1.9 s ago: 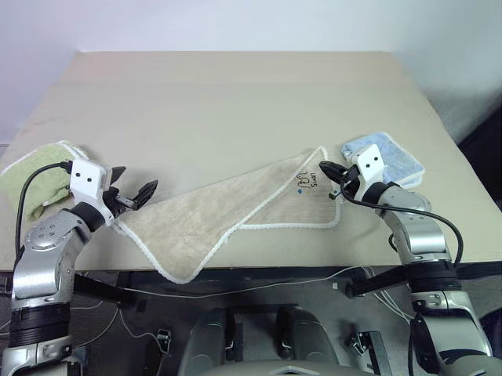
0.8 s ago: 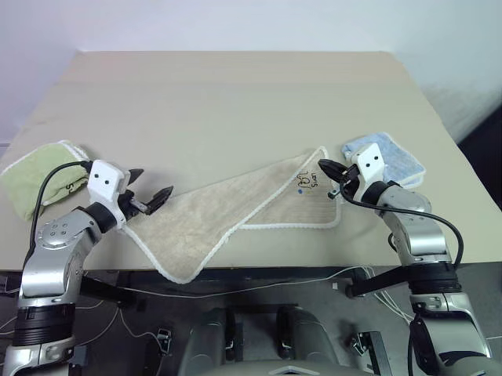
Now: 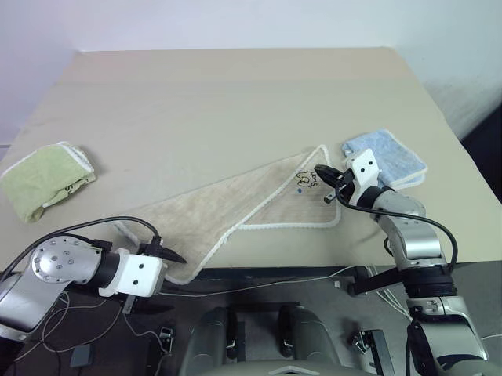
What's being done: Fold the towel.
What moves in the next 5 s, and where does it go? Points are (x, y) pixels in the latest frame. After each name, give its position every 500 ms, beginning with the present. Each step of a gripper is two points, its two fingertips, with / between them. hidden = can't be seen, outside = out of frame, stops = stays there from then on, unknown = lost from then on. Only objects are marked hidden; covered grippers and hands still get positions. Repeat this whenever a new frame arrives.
beige towel with white trim: (227, 215) (227, 215) (234, 206) (241, 202) (243, 201) (242, 202) (242, 202) (242, 202) (242, 201) (237, 201) (232, 201)
left gripper: (187, 262)/(173, 308) (191, 256)/(182, 282) (182, 239)/(181, 251) (174, 214)/(176, 218) (168, 204)/(171, 208) (166, 205)/(168, 208) (166, 205)/(168, 208) (167, 208)/(169, 211) (165, 203)/(168, 206) (152, 210)/(155, 213) (136, 221)/(139, 224)
right gripper: (316, 166)/(315, 168) (320, 166)/(318, 168) (319, 160)/(317, 163) (316, 147)/(310, 163) (313, 140)/(309, 161) (312, 147)/(311, 155) (308, 138)/(311, 155) (300, 144)/(304, 158) (302, 148)/(305, 154) (317, 167)/(319, 172) (335, 191)/(335, 195)

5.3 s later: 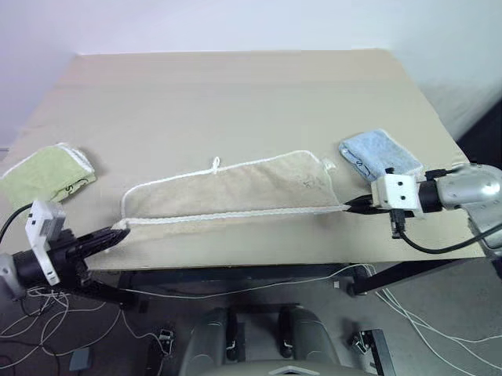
beige towel with white trim: (229, 201) (224, 200) (217, 198) (217, 198) (217, 198) (217, 198) (217, 198) (230, 193) (244, 187) (233, 191) (228, 194)
left gripper: (127, 228)/(129, 231) (127, 218)/(130, 221) (129, 202)/(131, 204) (103, 182)/(129, 189) (120, 175)/(151, 189) (185, 192)/(205, 218) (198, 196)/(218, 224) stops
right gripper: (345, 204)/(345, 209) (327, 183)/(327, 187) (302, 154)/(303, 158) (323, 150)/(314, 169) (334, 160)/(323, 181) (317, 181)/(324, 192) (313, 174)/(322, 188) (330, 166)/(334, 174) (323, 160)/(324, 166) (267, 182)/(267, 185) (247, 194)/(243, 201)

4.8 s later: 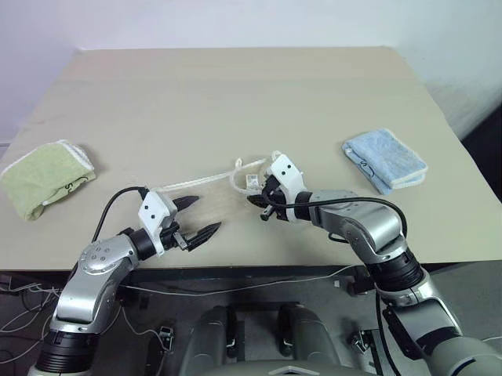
beige towel with white trim: (228, 194) (227, 194) (227, 194) (227, 194) (227, 194) (227, 194) (227, 194) (230, 194) (215, 190) (166, 173) (199, 183)
left gripper: (199, 197)/(221, 222) (198, 200)/(221, 225) (191, 199)/(215, 222) (179, 195)/(205, 215) (175, 198)/(203, 214) (170, 213)/(177, 223) (165, 213)/(167, 222) (163, 210)/(166, 215) (134, 196)/(136, 200) (81, 128)/(85, 132) (224, 183)/(227, 186)
right gripper: (248, 196)/(247, 198) (246, 192)/(237, 206) (290, 152)/(286, 157) (248, 166)/(246, 168) (237, 180)/(236, 183) (248, 147)/(246, 151) (249, 134)/(247, 138) (259, 142)/(257, 146) (267, 151)/(265, 154) (273, 154)/(271, 157) (280, 154)/(278, 157)

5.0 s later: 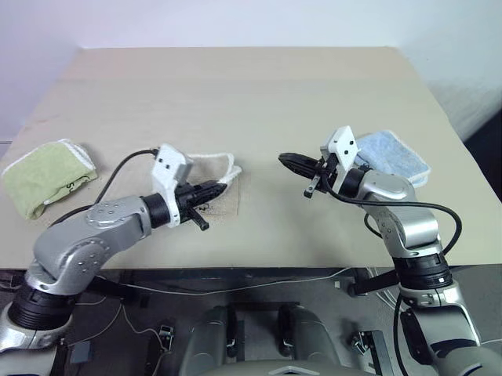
beige towel with white trim: (199, 183) (201, 186) (200, 186) (197, 189) (196, 188) (196, 188) (187, 190) (188, 189) (250, 154) (402, 128) (402, 140)
left gripper: (224, 183)/(227, 186) (214, 187)/(224, 193) (172, 168)/(194, 174) (191, 187)/(195, 190) (147, 177)/(151, 180) (130, 185)/(134, 187) (141, 186)/(145, 190) (140, 188)/(143, 191) (160, 185)/(164, 188) (194, 176)/(197, 179) (198, 183)/(201, 186)
right gripper: (280, 154)/(278, 157) (277, 153)/(275, 157) (255, 160)/(253, 163) (222, 194)/(220, 197) (249, 173)/(246, 179) (228, 186)/(232, 190) (203, 186)/(209, 193) (202, 190)/(206, 194) (258, 153)/(261, 157) (402, 125)/(403, 131) (402, 146)/(404, 154)

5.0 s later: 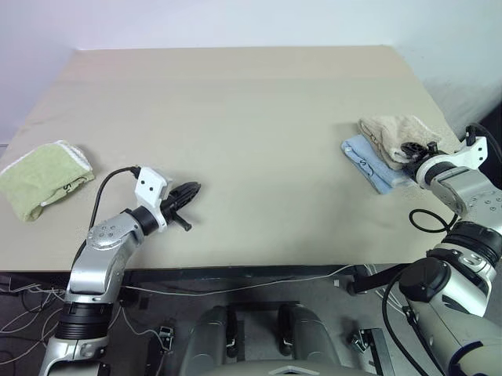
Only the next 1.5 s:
left gripper: (198, 183)/(201, 186) (198, 185)/(202, 187) (186, 182)/(189, 184) (174, 179)/(177, 182)
right gripper: (402, 146)/(404, 154) (441, 116)/(435, 146) (371, 130)/(357, 156) (301, 144)/(278, 166)

